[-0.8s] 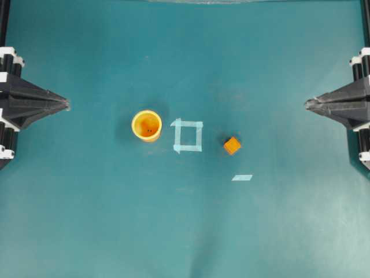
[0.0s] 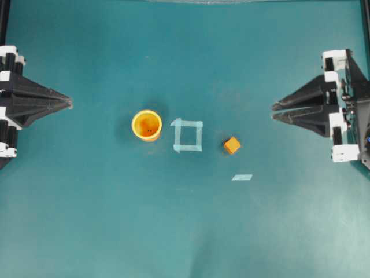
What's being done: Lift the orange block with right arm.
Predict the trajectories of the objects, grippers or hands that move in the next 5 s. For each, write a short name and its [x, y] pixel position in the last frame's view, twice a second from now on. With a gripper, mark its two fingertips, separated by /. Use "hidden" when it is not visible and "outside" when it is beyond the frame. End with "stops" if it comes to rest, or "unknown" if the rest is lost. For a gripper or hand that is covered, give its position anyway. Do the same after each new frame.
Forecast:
robot's right gripper: [276, 127]/[274, 99] [259, 138]/[261, 98] [231, 143]/[247, 112] [221, 142]/[243, 114] [219, 145]/[244, 122] [219, 151]/[245, 130] [226, 157]/[251, 136] [223, 157]/[248, 138] [226, 154]/[245, 139] [227, 150]/[247, 134] [228, 145]/[250, 128]

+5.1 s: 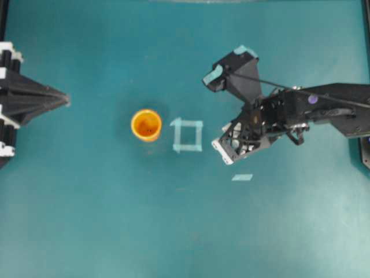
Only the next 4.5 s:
orange block: hidden hidden [242, 116] [243, 111] [245, 106] stops
robot's right gripper: [228, 143]/[250, 126] [238, 136]/[262, 118] [237, 131]/[262, 112] [237, 121]/[264, 102] [239, 117]/[266, 98] stops

